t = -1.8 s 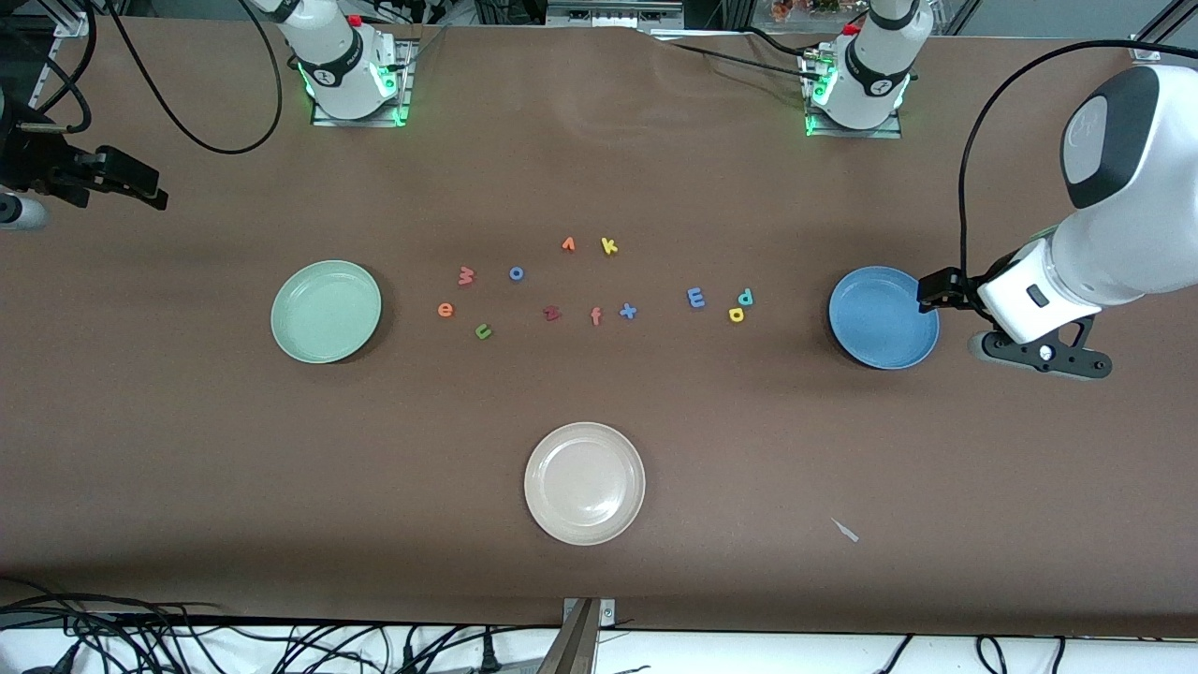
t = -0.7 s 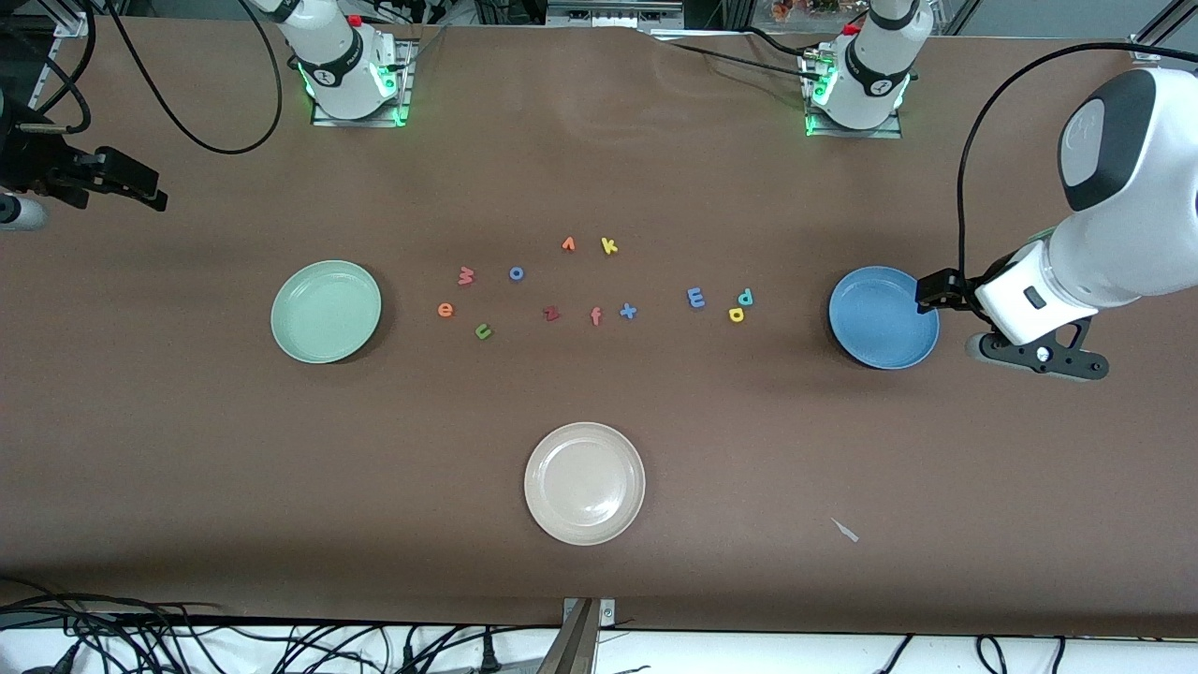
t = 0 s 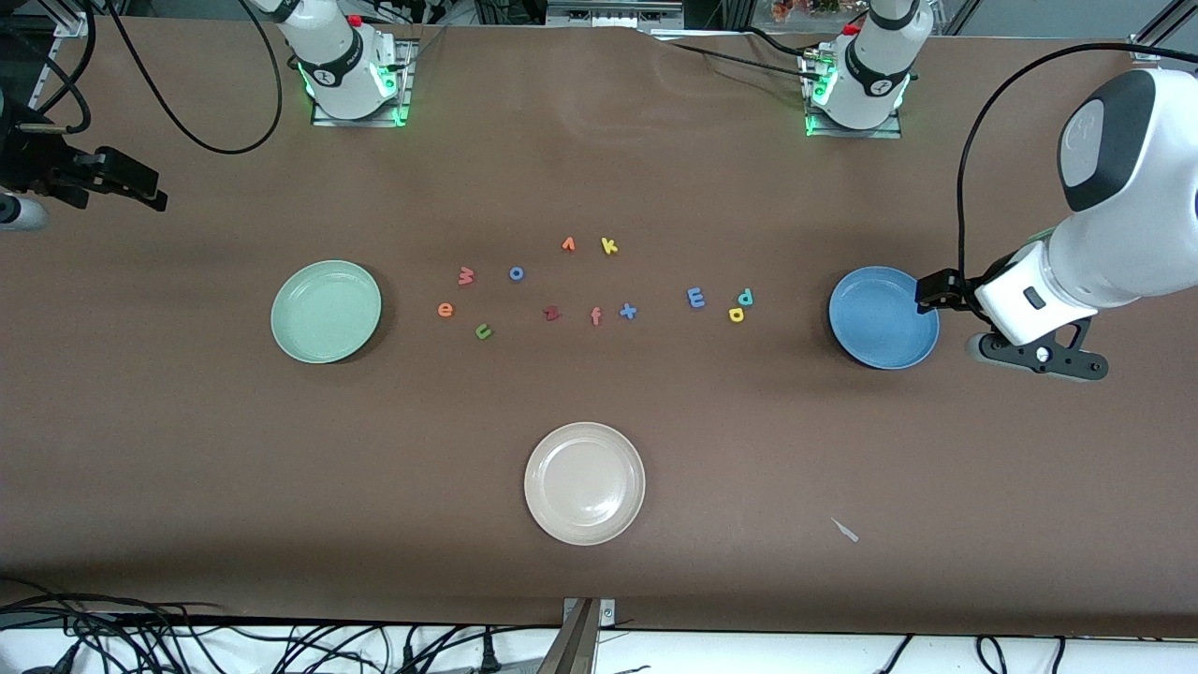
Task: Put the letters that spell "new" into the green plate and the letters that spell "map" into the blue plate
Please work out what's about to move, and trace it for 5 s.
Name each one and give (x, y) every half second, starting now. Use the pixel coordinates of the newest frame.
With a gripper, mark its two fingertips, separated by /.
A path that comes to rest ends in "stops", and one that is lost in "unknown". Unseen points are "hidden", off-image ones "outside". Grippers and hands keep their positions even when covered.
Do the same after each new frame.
robot's right gripper: (88, 202)/(161, 204) (88, 202)/(161, 204) (88, 202)/(161, 204) (88, 202)/(161, 204) (88, 202)/(161, 204) (88, 202)/(161, 204) (88, 202)/(161, 204) (88, 202)/(160, 204) (87, 202)/(160, 204) (88, 202)/(160, 204) (149, 230)/(217, 229)

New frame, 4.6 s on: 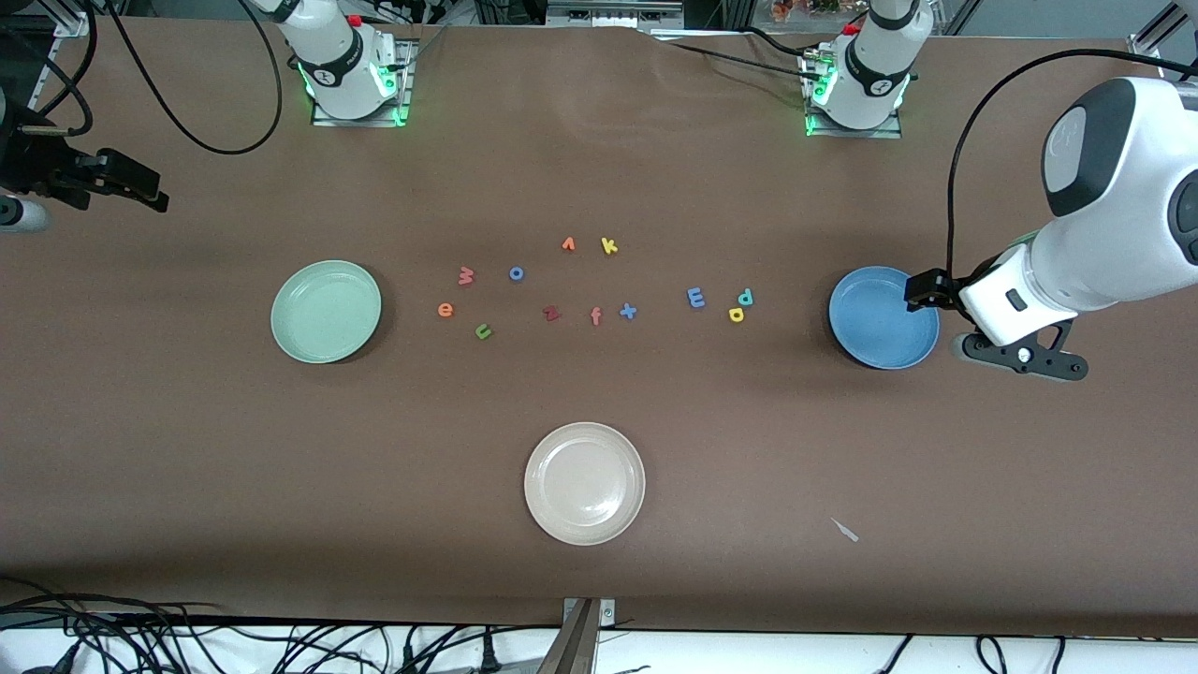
robot's left gripper: (912, 304)/(979, 319) (909, 304)/(976, 319) (886, 305)/(951, 321) (817, 314)/(877, 319) (778, 309)/(831, 312) (739, 300)/(788, 298) (726, 295)/(773, 292) (722, 299)/(765, 295) (724, 296)/(762, 292) stops
robot's right gripper: (90, 202)/(162, 205) (171, 249)/(236, 248) (322, 313)/(377, 329) (429, 328)/(467, 360) (477, 329)/(499, 356) (473, 323)/(493, 348) (480, 331)/(488, 341) (459, 328)/(469, 337) (358, 297)/(371, 304) (308, 282)/(322, 288) (294, 279)/(332, 296)

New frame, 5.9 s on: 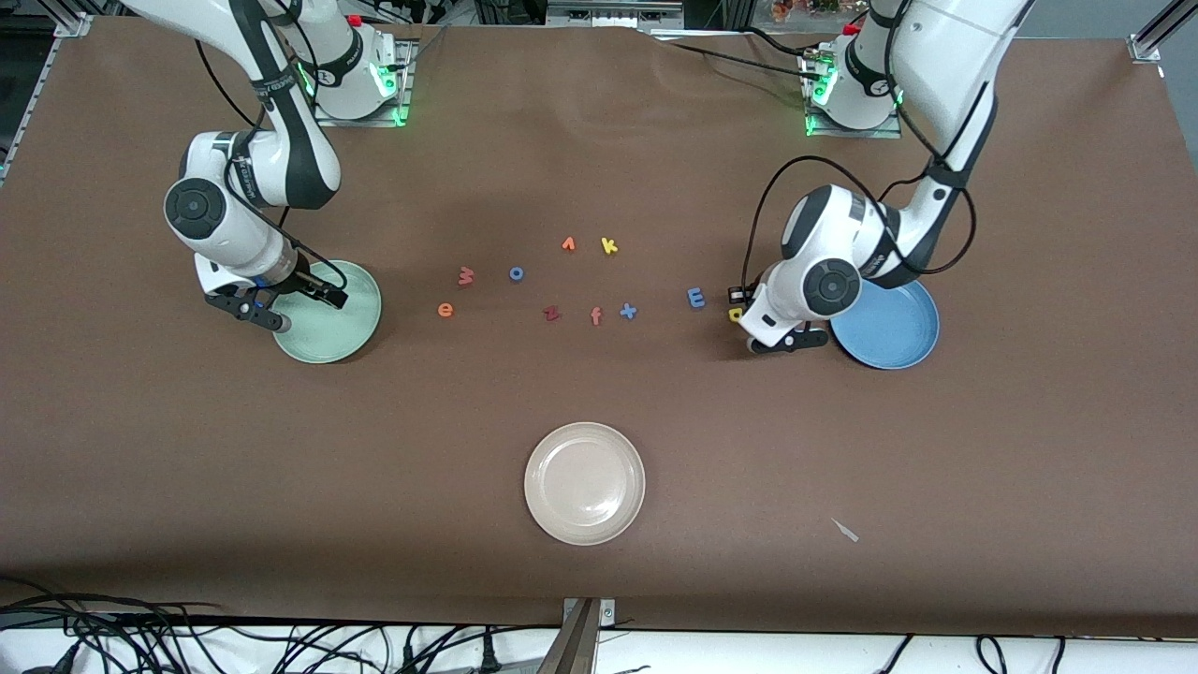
orange letter e: (446, 309) (446, 309) hidden hidden (446, 309) (446, 309) hidden hidden (331, 325) stops
robot's left gripper: (745, 294)/(759, 292) (833, 301)/(849, 301) (913, 315)/(929, 318) (897, 327)/(919, 331) (871, 326)/(922, 334) (788, 315)/(839, 312) (732, 305)/(780, 299) (725, 302)/(770, 296) (722, 304)/(766, 298) stops
robot's right gripper: (292, 285)/(336, 304) (335, 290)/(381, 307) (397, 306)/(440, 317) (418, 312)/(454, 319) (424, 308)/(453, 314) (432, 309)/(455, 314) (433, 311)/(447, 313) (333, 307)/(348, 307) (317, 306)/(347, 306) (355, 289)/(404, 298) (416, 282)/(462, 290)

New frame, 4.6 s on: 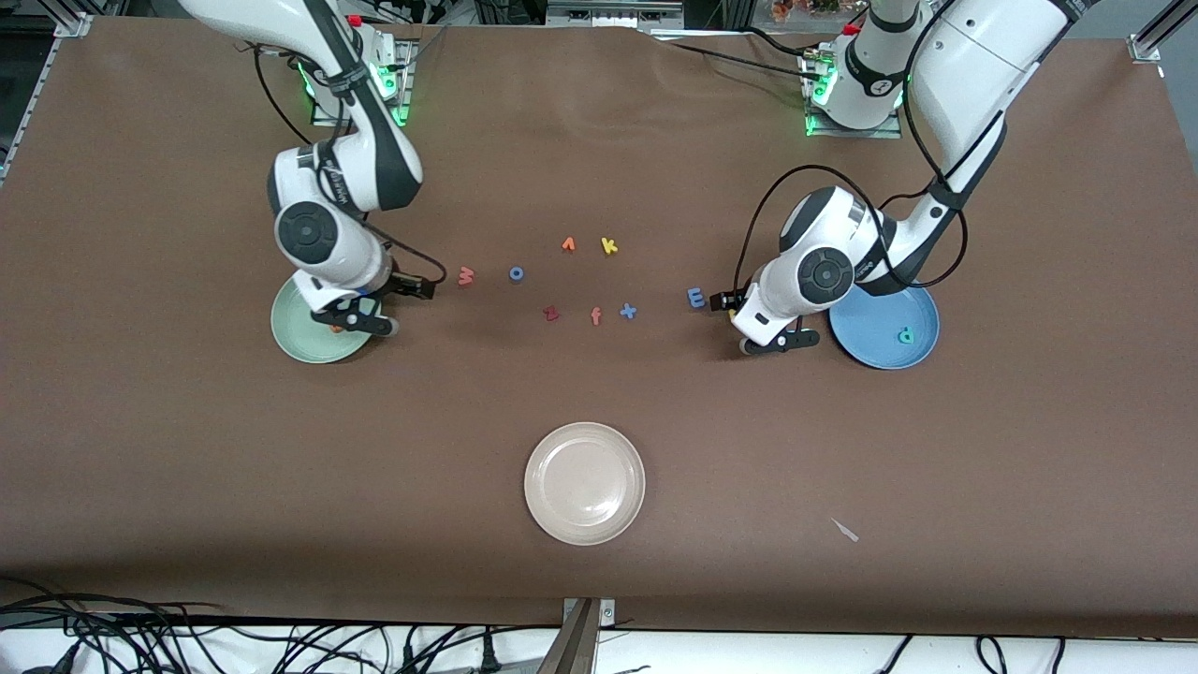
red letter w: (466, 275) hidden (466, 275) (466, 275) hidden hidden hidden (356, 301) stops
yellow letter a: (736, 315) hidden hidden hidden hidden hidden hidden hidden hidden hidden (884, 339)
robot's left gripper: (720, 304)/(765, 298) (717, 311)/(759, 305) (719, 311)/(755, 307) (723, 312)/(750, 309) (727, 313)/(741, 311) (750, 306)/(764, 304) (817, 310)/(833, 310) (880, 321)/(896, 323) (879, 323)/(894, 325) (878, 328)/(903, 332) (824, 308)/(875, 320)
robot's right gripper: (369, 285)/(417, 295) (422, 279)/(467, 286) (444, 273)/(479, 280) (458, 280)/(471, 282) (437, 284)/(450, 286) (355, 305)/(369, 304) (335, 304)/(354, 303) (305, 310)/(358, 306) (221, 304)/(284, 303) (134, 285)/(206, 287) (104, 257)/(179, 256)

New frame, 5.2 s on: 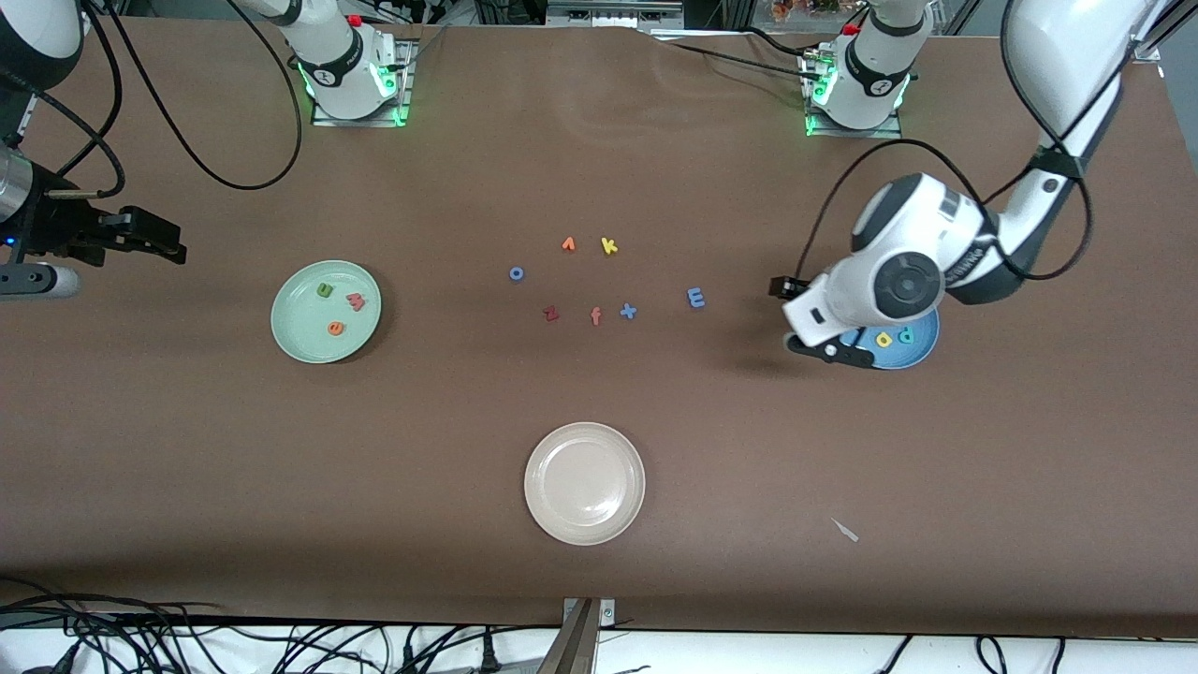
robot's left gripper: (783, 293)/(835, 305) (715, 284)/(766, 282) (683, 293)/(725, 279) (676, 299)/(715, 287) (679, 303)/(713, 293) (684, 303)/(707, 297) (690, 302)/(703, 299) (740, 307)/(754, 303) (845, 314)/(860, 313) (882, 321)/(896, 322) (877, 342)/(923, 345)
robot's right gripper: (105, 258)/(180, 256) (97, 247)/(170, 244) (83, 222)/(156, 219) (59, 218)/(136, 219) (32, 213)/(104, 219) (38, 216)/(109, 220) stops

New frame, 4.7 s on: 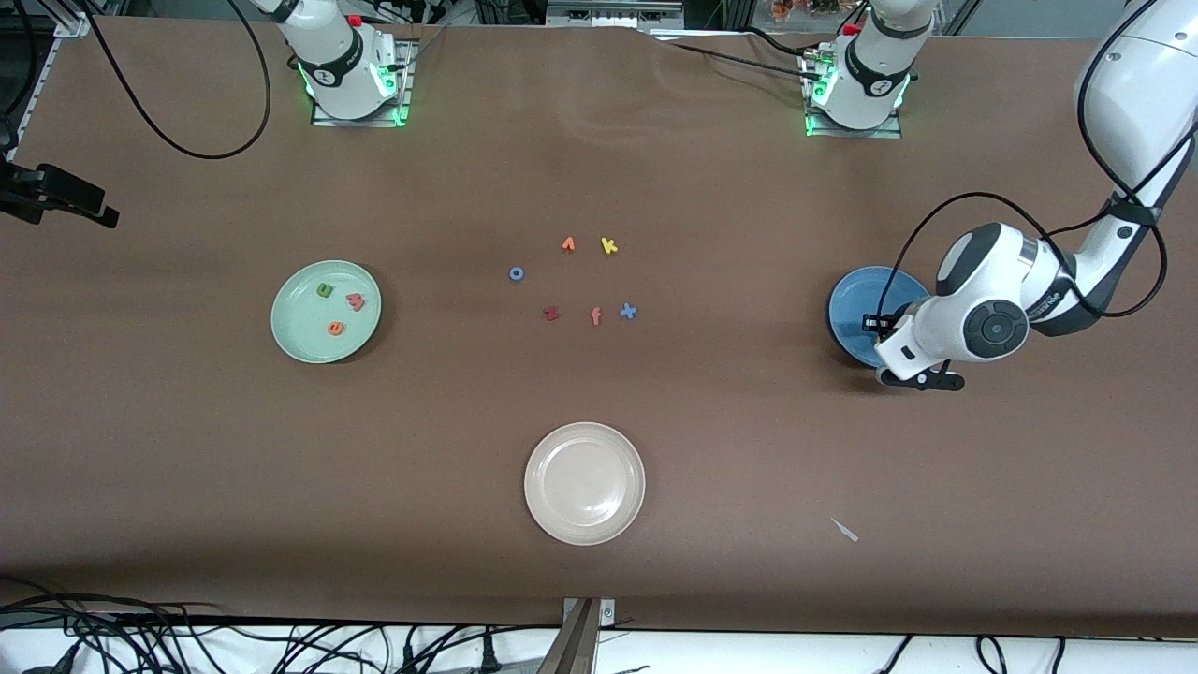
robot's left gripper: (875, 324)/(896, 326) (887, 347)/(942, 351) (910, 343)/(973, 348) (916, 333)/(979, 340) (925, 340)/(989, 347) (933, 340)/(997, 347) stops

